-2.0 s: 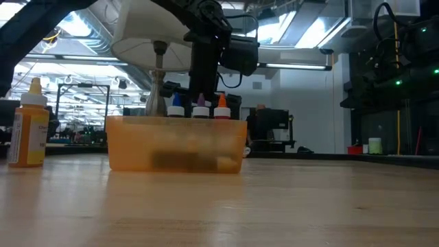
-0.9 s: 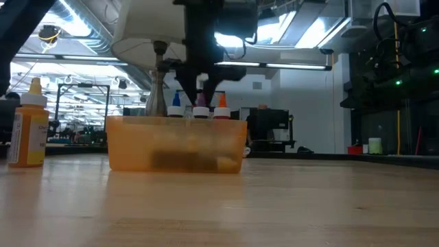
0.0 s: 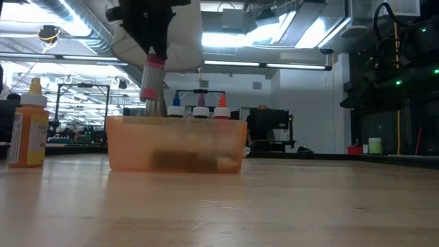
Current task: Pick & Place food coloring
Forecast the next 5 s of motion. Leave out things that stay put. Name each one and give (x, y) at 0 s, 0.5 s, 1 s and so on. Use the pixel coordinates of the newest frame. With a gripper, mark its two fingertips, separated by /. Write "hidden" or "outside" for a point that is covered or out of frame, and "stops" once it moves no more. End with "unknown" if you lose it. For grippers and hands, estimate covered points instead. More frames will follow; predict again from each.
pink food coloring bottle: (154, 71) (149, 93) (146, 113) (144, 129) stops
yellow food coloring bottle: (30, 126) (30, 126) (30, 126) (30, 126) (30, 126) (30, 126) (30, 126) (30, 126) (43, 119) (78, 101) (113, 82)
robot's left gripper: (156, 59)/(164, 60) (151, 79)/(158, 79) (149, 113)/(156, 114) (149, 112)/(159, 113) (138, 84)/(154, 80) (75, 80)/(95, 78) (31, 90)/(56, 93) (27, 104)/(51, 109) (33, 107)/(51, 109) (65, 95)/(74, 95) (113, 53)/(120, 49)

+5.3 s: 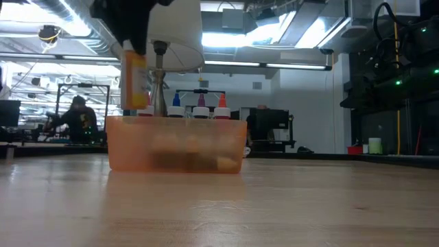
yellow food coloring bottle: (134, 71) (135, 94) (137, 116) (138, 130) stops
robot's left gripper: (135, 58)/(140, 56) (144, 94)/(150, 94) (138, 107)/(144, 110) (145, 83)/(153, 84) (142, 49)/(132, 29) (114, 69)/(99, 48) (108, 94)/(109, 87) (114, 100)/(109, 92) (115, 82)/(108, 69) stops

